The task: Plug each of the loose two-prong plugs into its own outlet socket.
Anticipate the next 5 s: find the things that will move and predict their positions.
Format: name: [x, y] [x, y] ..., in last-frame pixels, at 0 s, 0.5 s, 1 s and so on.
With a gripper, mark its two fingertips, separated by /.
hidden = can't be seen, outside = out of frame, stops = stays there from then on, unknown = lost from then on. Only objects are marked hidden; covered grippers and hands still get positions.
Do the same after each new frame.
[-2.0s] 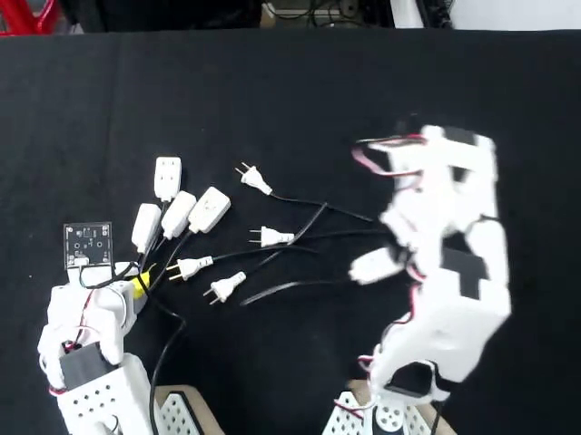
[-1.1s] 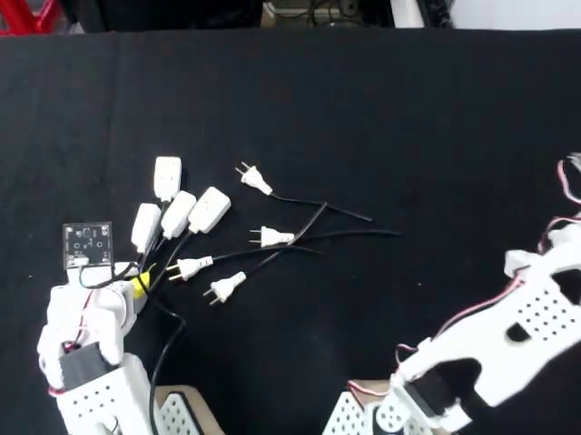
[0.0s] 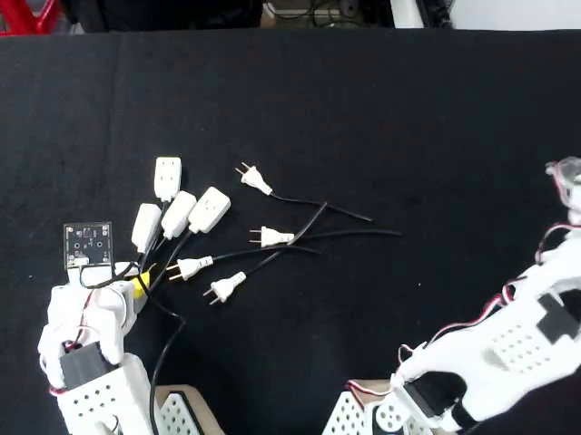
right gripper: [561, 271]/[575, 261] [560, 272]/[575, 263] [553, 272]/[576, 261] [561, 268]/[579, 255] [563, 257]/[579, 246] [513, 223]/[534, 218] [395, 214]/[419, 210] [255, 252]/[279, 245] [224, 276]/[249, 275] [221, 279]/[244, 279] [225, 275]/[245, 277]

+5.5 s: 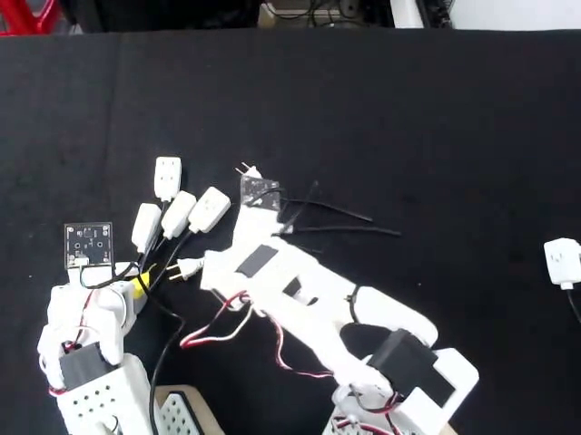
white two-prong plug with black cord: hidden hidden [226, 269] [226, 269] [219, 271] [215, 273] hidden hidden [210, 276] stops
left gripper: [145, 266]/[154, 266] [145, 266]/[154, 266] [145, 266]/[154, 266] [145, 266]/[154, 266] [145, 266]/[154, 266] [145, 267]/[154, 266] [145, 267]/[154, 266] [145, 267]/[154, 266] [145, 267]/[154, 266] [145, 267]/[154, 266] [133, 257]/[143, 255]
right gripper: [229, 270]/[245, 275] [231, 263]/[248, 271] [230, 258]/[249, 269] [226, 256]/[249, 270] [215, 262]/[236, 270] [208, 266]/[229, 270] [201, 271]/[224, 270] [200, 272]/[223, 269] [203, 274]/[225, 269] [265, 245]/[288, 236] [372, 208]/[397, 208]

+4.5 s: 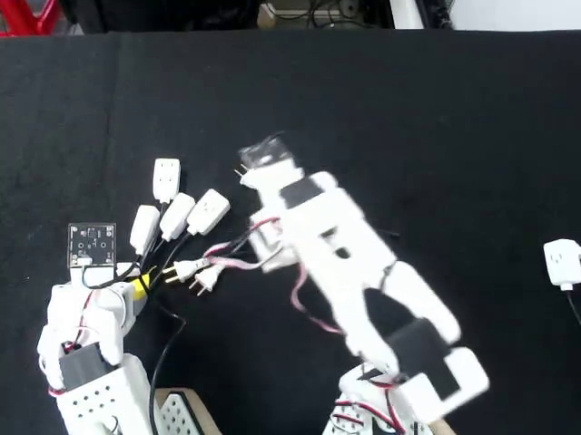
white outlet socket with black cord: [167, 179] [167, 179] [167, 179] [167, 179] [166, 180] [157, 167] [142, 144] [128, 121] [161, 217] [183, 299] [188, 320]
left gripper: [145, 267]/[154, 266] [133, 257]/[143, 255] [143, 230]/[174, 228] [150, 172]/[200, 168] [151, 175]/[195, 178] [143, 160]/[182, 166] [129, 133]/[165, 138] [115, 107]/[147, 111] [153, 198]/[182, 213] [176, 281]/[203, 304] [179, 299]/[217, 329]
right gripper: [265, 245]/[288, 236] [372, 208]/[397, 208] [370, 195]/[395, 197] [370, 194]/[395, 196] [370, 194]/[395, 196] [370, 194]/[395, 196] [370, 194]/[395, 196] [370, 194]/[395, 196] [370, 194]/[395, 196] [375, 194]/[399, 196] [376, 194]/[400, 196]

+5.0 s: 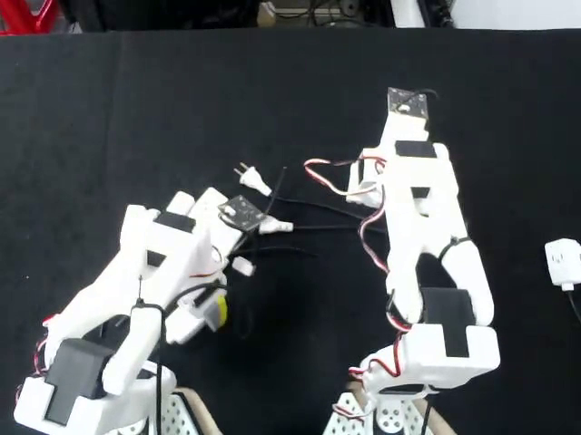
white two-prong plug with black cord: hidden [210, 276] [210, 276] [210, 276] [210, 276] hidden hidden [213, 271] [315, 276] [342, 303] hidden
white two-prong plug with black cord: [272, 226] [272, 226] hidden hidden [272, 226] [272, 226] [273, 226] [275, 225] [290, 224] stops
left gripper: [179, 299]/[217, 329] [174, 283]/[219, 293] [137, 270]/[164, 271] [137, 273]/[156, 274] [136, 275]/[151, 277] stops
right gripper: [376, 194]/[400, 196] [373, 194]/[398, 196] [254, 248]/[279, 246] [226, 258]/[250, 261] [207, 266]/[230, 271] [203, 271]/[223, 272] [203, 270]/[218, 272] [206, 266]/[221, 268] [306, 270]/[322, 267] [331, 296]/[347, 291] [326, 300]/[341, 293]

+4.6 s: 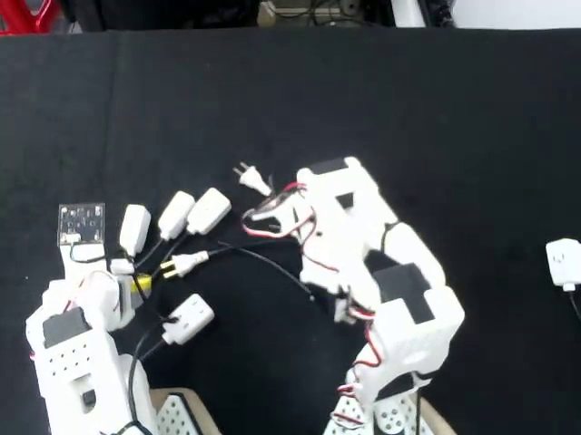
white two-prong plug with black cord: [342, 309] hidden hidden hidden hidden hidden [208, 291] [207, 292] [205, 293] [203, 295] [200, 298]
white two-prong plug with black cord: [187, 263] [186, 267] [186, 271] stops
left gripper: [138, 278]/[152, 280] [138, 279]/[152, 280] [139, 279]/[152, 281] [139, 279]/[153, 281] [139, 279]/[153, 281] [139, 279]/[153, 281] [139, 279]/[153, 281] [139, 279]/[153, 281] [143, 275]/[157, 276] [153, 263]/[167, 263] [164, 252]/[178, 250]
right gripper: [330, 302]/[347, 297] [325, 299]/[340, 292] [319, 297]/[333, 287] [307, 295]/[319, 283] [266, 298]/[279, 286] [226, 300]/[239, 289] [201, 302]/[215, 291] [200, 302]/[214, 291] [199, 300]/[212, 289] [196, 297]/[210, 286] [193, 293]/[207, 282]

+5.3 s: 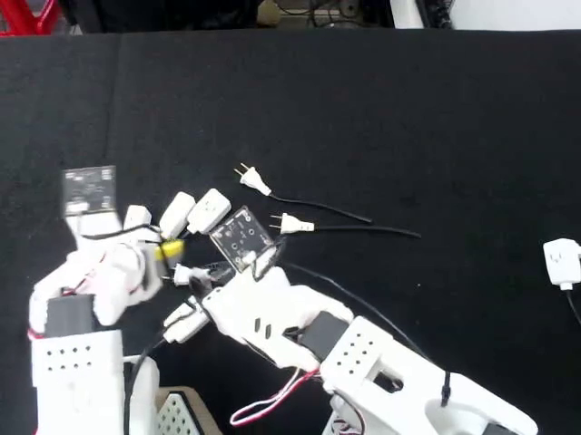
white outlet socket with black cord: [189, 319] [189, 319] [188, 317] [187, 315] [199, 310] [231, 286] [340, 254] [440, 232] [500, 227] [548, 223] [550, 226]
white two-prong plug with black cord: [199, 299] [202, 295] hidden hidden hidden hidden hidden hidden hidden hidden [572, 220]
white two-prong plug with black cord: [185, 275] [185, 275] [185, 275] [185, 275] [187, 275] [199, 256] [205, 249] stops
left gripper: [170, 245]/[184, 243] [113, 250]/[126, 244] stops
right gripper: [192, 291]/[205, 280] [195, 297]/[210, 287] [195, 300]/[210, 290] [195, 302]/[210, 293] [208, 302]/[222, 293] [241, 280]/[256, 271] [352, 252]/[367, 245] [453, 232]/[468, 229] [512, 224]/[527, 227] [542, 213]/[558, 221] [453, 191]/[479, 196]

